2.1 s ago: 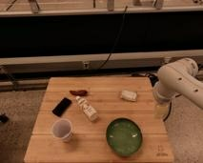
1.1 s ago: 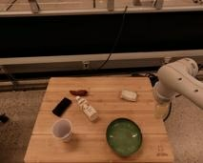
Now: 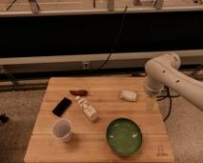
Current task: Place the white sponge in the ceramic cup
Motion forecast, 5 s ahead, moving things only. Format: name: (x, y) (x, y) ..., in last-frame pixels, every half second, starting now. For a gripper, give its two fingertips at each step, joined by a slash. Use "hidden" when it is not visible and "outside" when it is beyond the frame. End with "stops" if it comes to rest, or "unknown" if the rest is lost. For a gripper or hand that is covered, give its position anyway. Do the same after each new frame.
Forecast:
robot's right gripper: (147, 110)/(142, 89) (142, 106)/(138, 86) (141, 105)/(136, 86) (138, 104)/(134, 86) (137, 104)/(132, 87) (135, 104)/(131, 88) (134, 105)/(129, 89) (132, 104)/(127, 89) (132, 104)/(127, 89) stops

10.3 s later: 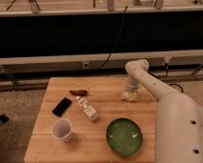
white sponge: (129, 96) (129, 97) (130, 98) (130, 98) (130, 97) (129, 96) (127, 94) (123, 92) (120, 91) (115, 92) (110, 94)
robot's right gripper: (128, 99)/(127, 96) (128, 99)/(127, 97) (128, 99)/(128, 97) (128, 99)/(128, 98) (128, 98)/(127, 97) (126, 97)/(125, 96) (124, 96)/(123, 94) (121, 93)/(120, 92) (118, 94)/(116, 92) (113, 93)/(112, 92) (108, 95)/(107, 94)

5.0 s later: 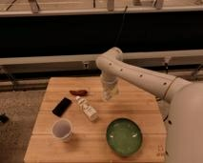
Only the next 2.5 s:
white sponge: (110, 94) (103, 96) (97, 100) (88, 108) (82, 113) (74, 118)
robot's right gripper: (108, 95)/(107, 94) (102, 97)/(101, 96) (95, 101)/(94, 101) (86, 109)/(85, 108) (81, 113)/(80, 113) (73, 119)/(71, 118)

